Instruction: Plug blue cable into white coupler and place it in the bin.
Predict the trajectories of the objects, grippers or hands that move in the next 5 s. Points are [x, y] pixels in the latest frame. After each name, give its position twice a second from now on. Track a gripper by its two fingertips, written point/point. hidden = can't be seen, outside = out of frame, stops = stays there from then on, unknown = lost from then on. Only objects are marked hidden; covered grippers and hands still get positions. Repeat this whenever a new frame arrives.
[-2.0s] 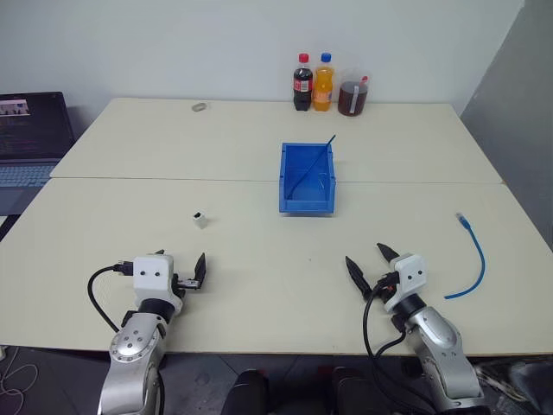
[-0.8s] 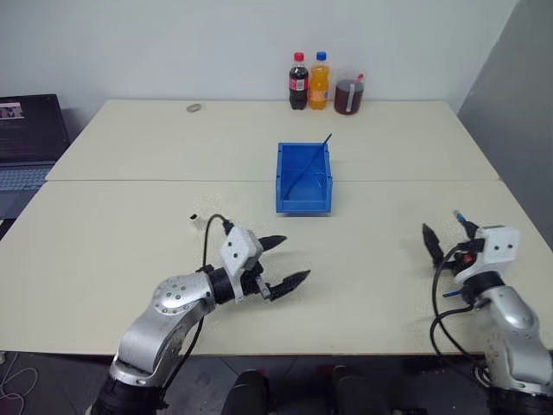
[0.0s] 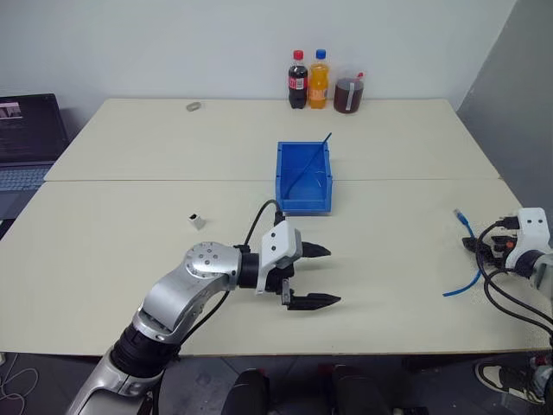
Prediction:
blue ethernet cable: [476, 256] [479, 257] [439, 260] [339, 272] [337, 272] [335, 271] [336, 270] [345, 256] [378, 210] [385, 209] [387, 210]
left gripper: [331, 253]/[341, 298] [330, 252]/[340, 297] [278, 276]/[289, 316] [227, 274]/[243, 308] [246, 255]/[260, 287] [263, 246]/[274, 275] [277, 257]/[282, 272] [285, 258]/[288, 264] [308, 233]/[311, 239] stops
right gripper: [462, 242]/[467, 239] [469, 239]/[472, 234] [406, 239]/[407, 235] [299, 259]/[301, 254] [307, 275]/[309, 254] [313, 283]/[319, 252] [319, 276]/[329, 247] [317, 266]/[330, 241] [313, 258]/[328, 241] [308, 236]/[321, 225] [307, 228]/[311, 223]

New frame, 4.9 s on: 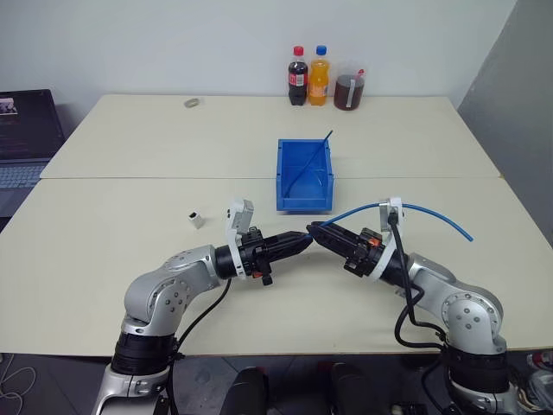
blue ethernet cable: [387, 210] [388, 209] [378, 214] [382, 214] [383, 212] [385, 212] [385, 212] [385, 212] [388, 217] [383, 220] [366, 221]
white coupler: [199, 220] [199, 220] [199, 220] [199, 220] [199, 220] hidden hidden [216, 222] [254, 250] [275, 278] [276, 282]
left gripper: [310, 234]/[314, 239] [311, 236]/[314, 241] [291, 248]/[304, 268] [198, 232]/[240, 235] [177, 227]/[221, 221] [173, 221]/[214, 211] [185, 216]/[204, 210] [201, 218]/[219, 214] [256, 245]/[265, 251] [285, 274]/[288, 287] [287, 278]/[287, 292]
right gripper: [306, 228]/[311, 223] [310, 229]/[313, 225] [302, 236]/[304, 232] [308, 237]/[310, 233] [310, 234]/[312, 230] [311, 234]/[314, 230] [313, 234]/[314, 230] [313, 235]/[315, 231] [314, 245]/[316, 240] [308, 253]/[310, 247] [293, 257]/[296, 251]

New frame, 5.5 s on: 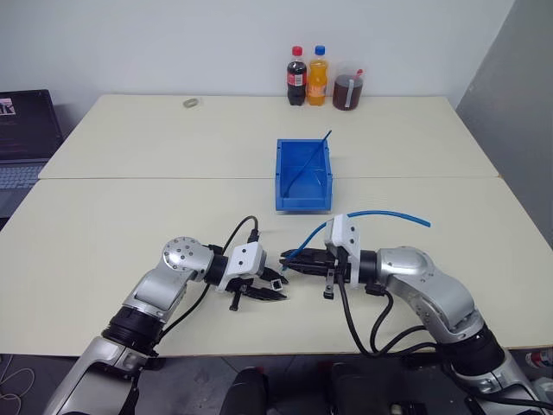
blue ethernet cable: [349, 221] [348, 221] [347, 222] [349, 224] [356, 222] [357, 221] [353, 221] [333, 229] [328, 235] [323, 232] [315, 230]
right gripper: [279, 262]/[281, 254] [278, 262]/[279, 254] [277, 264]/[278, 256] [278, 265]/[280, 258] [283, 263]/[284, 255] [284, 263]/[285, 255] [282, 262]/[283, 254] [270, 269]/[272, 261] [270, 274]/[270, 266] [269, 274]/[269, 267] [264, 276]/[264, 269]

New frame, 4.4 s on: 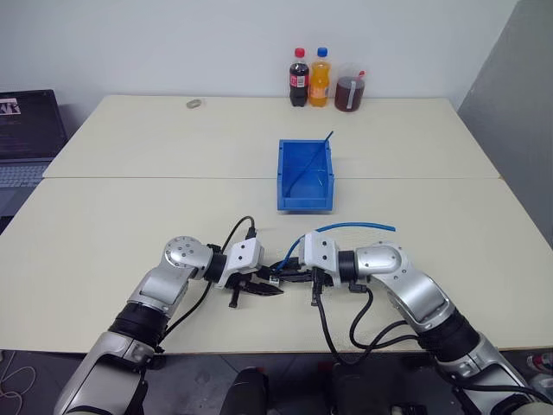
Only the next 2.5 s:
blue ethernet cable: [325, 233] [317, 230] [331, 218] [355, 160] [346, 124] [327, 150]
white coupler: [275, 281] [274, 283] [280, 274] [288, 214] [297, 182] [298, 192]
left gripper: [284, 279]/[284, 292] [283, 280]/[284, 293] [273, 273]/[276, 299] [261, 225]/[274, 257] [257, 184]/[278, 213] [232, 174]/[257, 197]
right gripper: [270, 274]/[270, 266] [265, 276]/[265, 269] [275, 263]/[276, 256] [290, 198]/[293, 191] [299, 161]/[302, 156] [340, 188]/[349, 156]

